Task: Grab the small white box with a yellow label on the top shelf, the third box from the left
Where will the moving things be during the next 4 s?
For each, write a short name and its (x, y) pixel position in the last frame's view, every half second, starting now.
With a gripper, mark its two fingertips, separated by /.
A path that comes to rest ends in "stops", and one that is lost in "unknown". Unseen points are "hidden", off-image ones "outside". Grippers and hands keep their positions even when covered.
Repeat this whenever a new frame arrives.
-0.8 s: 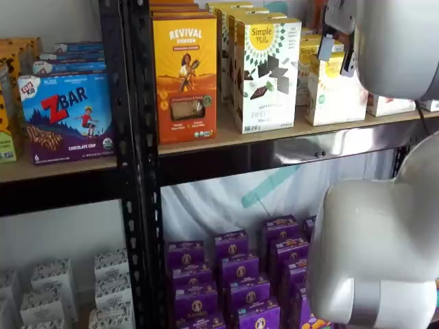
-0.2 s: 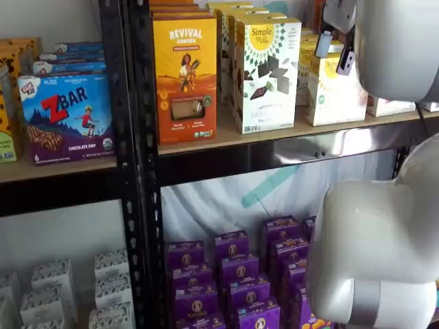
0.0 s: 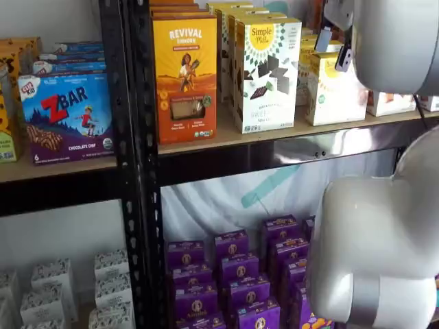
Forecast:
robot gripper: (320, 51)/(340, 71) (322, 50)/(342, 70) (328, 55)/(348, 75) (328, 57)/(346, 78) (328, 60)/(343, 81) (329, 64)/(341, 83) (335, 72)/(340, 83) (337, 72)/(342, 83) (340, 71)/(344, 82)

